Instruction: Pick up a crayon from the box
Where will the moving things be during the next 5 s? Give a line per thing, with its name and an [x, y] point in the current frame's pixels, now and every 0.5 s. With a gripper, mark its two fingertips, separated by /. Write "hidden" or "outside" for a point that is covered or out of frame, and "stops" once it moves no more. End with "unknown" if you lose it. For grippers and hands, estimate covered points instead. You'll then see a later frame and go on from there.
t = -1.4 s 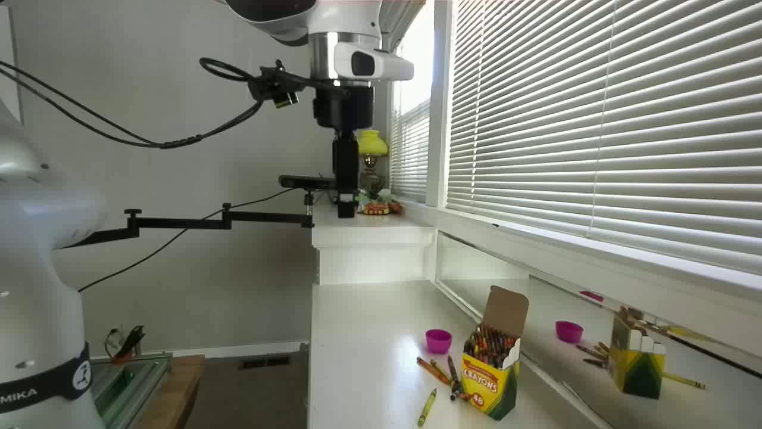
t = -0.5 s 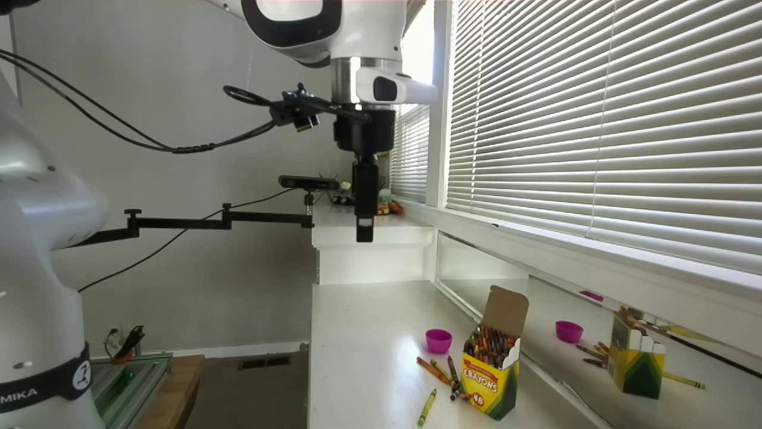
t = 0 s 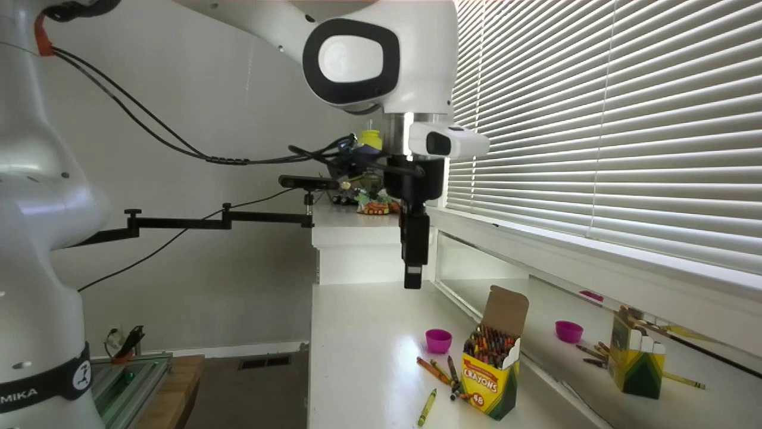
gripper: [411, 287]/[408, 261] [486, 305]/[463, 280] [490, 317]/[465, 291] [490, 325]/[464, 298] [512, 340]/[484, 314] [506, 343]/[493, 330] [514, 349]/[501, 337] [513, 345]/[508, 340] [502, 340]/[502, 340] [507, 345]/[497, 336] [504, 347]/[498, 342]

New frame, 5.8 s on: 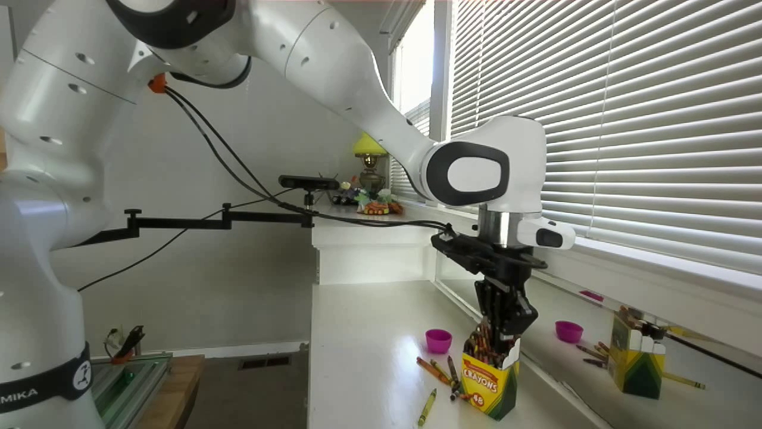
gripper: [502, 352]/[497, 348] [504, 351]/[500, 347] [504, 350]/[500, 346] [503, 349]/[499, 346] [503, 351]/[499, 347] [504, 352]/[500, 348] [507, 355]/[499, 348] [504, 352]/[503, 351] [506, 345]/[505, 344] [508, 310]/[507, 309] [497, 320]/[496, 319]

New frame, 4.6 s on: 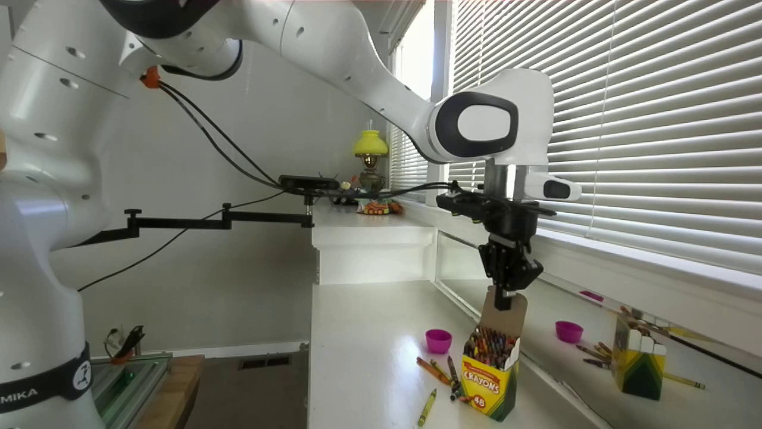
gripper: [504, 310]/[503, 309] [497, 322]/[497, 321] [508, 339]/[495, 330] [519, 348]/[504, 336] [510, 341]/[506, 338] [508, 341]/[503, 337] [507, 340]/[502, 337] [507, 341]/[504, 338] stops

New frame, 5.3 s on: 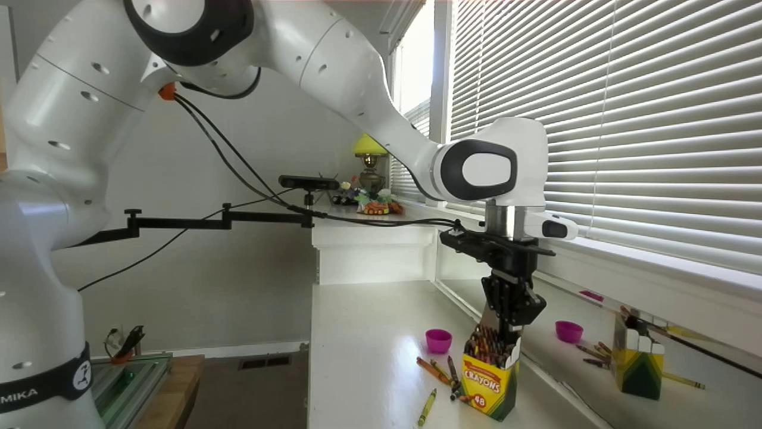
orange crayon: [504, 361] [504, 361] [504, 340] [502, 317] [462, 276] [412, 286] [386, 372] stops
gripper: [511, 344]/[507, 341] [510, 343]/[508, 342] [510, 330]/[509, 329] [502, 294]/[501, 293] [470, 249]/[469, 249] [415, 253]/[414, 252] [392, 309]/[391, 307] [402, 335]/[401, 333] [435, 344]/[434, 343] [456, 347]/[438, 339] [473, 314]/[442, 304]

